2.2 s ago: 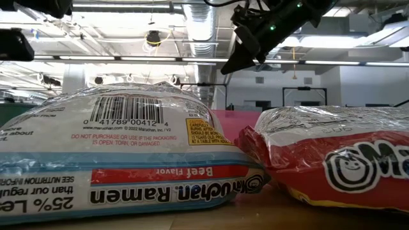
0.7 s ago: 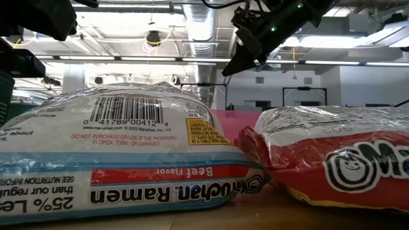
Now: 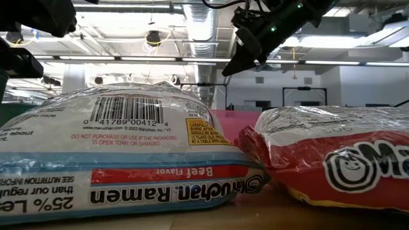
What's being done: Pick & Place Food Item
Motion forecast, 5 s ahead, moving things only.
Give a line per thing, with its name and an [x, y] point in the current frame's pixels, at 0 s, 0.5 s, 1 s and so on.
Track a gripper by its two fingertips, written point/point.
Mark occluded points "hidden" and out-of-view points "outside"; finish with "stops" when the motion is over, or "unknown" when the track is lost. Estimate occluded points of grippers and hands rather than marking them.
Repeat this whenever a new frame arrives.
green tea box: [0, 86] [0, 52] [63, 37] [149, 34] [172, 51] [176, 61] [191, 61] [199, 60] [204, 57] stops
robot's left gripper: outside outside [73, 7]/outside [149, 42]/[148, 35] [170, 55]/[170, 52] [175, 68]/[175, 64] [189, 66]/[189, 61] [198, 67]/[198, 62] [202, 62]/[202, 57] stops
robot's right gripper: [223, 75]/[223, 75] [223, 75]/[223, 75] [223, 75]/[223, 75] [224, 76]/[224, 76] [222, 78]/[223, 78] [215, 64]/[216, 70] [213, 52]/[212, 61] [211, 49]/[211, 59] [212, 49]/[211, 60] [206, 63]/[206, 72] [207, 64]/[207, 70]

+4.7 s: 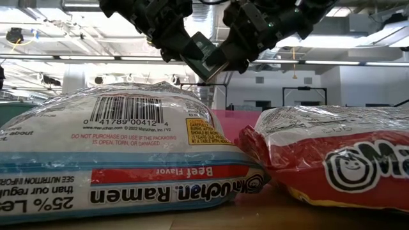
green tea box: [204, 57] [204, 59] [203, 59] [204, 61] [208, 66] [209, 66] [210, 66] [210, 66] [206, 51] [204, 39] [203, 33]
robot's left gripper: [201, 62]/[202, 57] [200, 63]/[200, 59] [199, 64]/[200, 59] [200, 64]/[200, 58] [197, 56]/[197, 45] [191, 53]/[191, 45] [182, 74]/[183, 69] [182, 63]/[182, 56] [184, 55]/[183, 43] [187, 43]/[185, 29] [195, 47]/[194, 33]
robot's right gripper: [206, 63]/[206, 70] [205, 61]/[205, 67] [205, 62]/[205, 67] [206, 64]/[206, 68] [211, 69]/[211, 73] [220, 72]/[220, 76] [223, 85]/[223, 89] [212, 69]/[213, 73] [206, 54]/[208, 59] [204, 41]/[205, 47] [203, 32]/[203, 39]

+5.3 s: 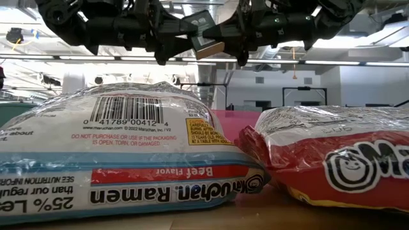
green tea box: [203, 34] [203, 34] [203, 34] [203, 34] [203, 36] [202, 48] [203, 62] [208, 67] [212, 71] [216, 72] [219, 71]
robot's left gripper: [197, 42]/[196, 28] [197, 40]/[196, 30] [197, 39]/[197, 32] [197, 39]/[197, 32] [197, 40]/[197, 34] [195, 52]/[195, 46] [198, 60]/[198, 56] [199, 61]/[199, 56] [206, 72]/[206, 68] [213, 75]/[214, 70] [215, 71]/[215, 66]
robot's right gripper: [204, 35]/[204, 42] [203, 36]/[204, 42] [203, 36]/[204, 42] [203, 36]/[204, 42] [204, 38]/[204, 48] [210, 53]/[211, 65] [223, 39]/[221, 51] [219, 44]/[217, 57] [218, 44]/[216, 57] [223, 55]/[221, 67] [224, 57]/[222, 68]

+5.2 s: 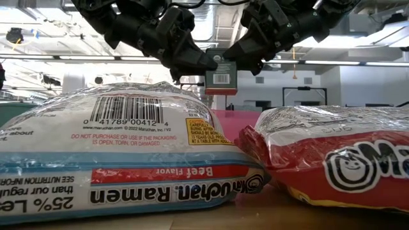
green tea box: [220, 71] [220, 71] [220, 71] [226, 75] [234, 79] [250, 85] [276, 91] hidden hidden hidden hidden
robot's left gripper: [215, 72]/[215, 67] [215, 72]/[215, 67] [215, 72]/[215, 67] [215, 72]/[216, 65] [210, 75]/[212, 62] [200, 57]/[200, 42] stops
robot's right gripper: [223, 58]/[222, 67] [224, 60]/[222, 67] [224, 60]/[222, 66] [224, 60]/[223, 66] [227, 69]/[227, 74] [253, 67]/[254, 71] [278, 75]/[282, 78] [292, 91]/[299, 92] [298, 101]/[306, 102] [299, 114]/[308, 115] [298, 118]/[307, 118]

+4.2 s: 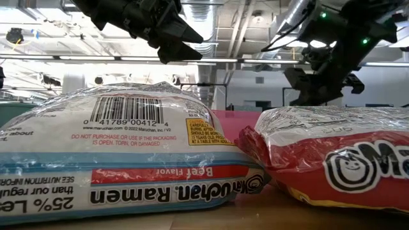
robot's left gripper: [201, 56]/[201, 40] [201, 56]/[201, 40] [201, 56]/[201, 40] [201, 56]/[202, 40] [201, 56]/[202, 40] [201, 56]/[202, 40] [201, 56]/[202, 40] [199, 59]/[200, 44] [168, 62]/[169, 45] [138, 58]/[146, 51] [120, 73]/[131, 72]
robot's right gripper: [299, 106]/[307, 107] [299, 116]/[308, 117] [296, 122]/[305, 123] [296, 125]/[306, 125] [294, 125]/[309, 126] [293, 121]/[309, 121] [291, 104]/[307, 106] [288, 97]/[299, 99] [287, 96]/[292, 98] [283, 93]/[288, 94] [282, 92]/[287, 94]

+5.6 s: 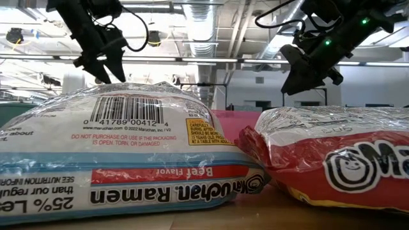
robot's left gripper: [112, 84]/[124, 81] [104, 97]/[117, 93] [95, 115]/[110, 111] [91, 124]/[105, 118] [91, 129]/[105, 123] [93, 130]/[107, 124] [89, 141]/[104, 135] [93, 143]/[107, 135] [98, 142]/[108, 135] [101, 140]/[107, 135] [104, 137]/[108, 135]

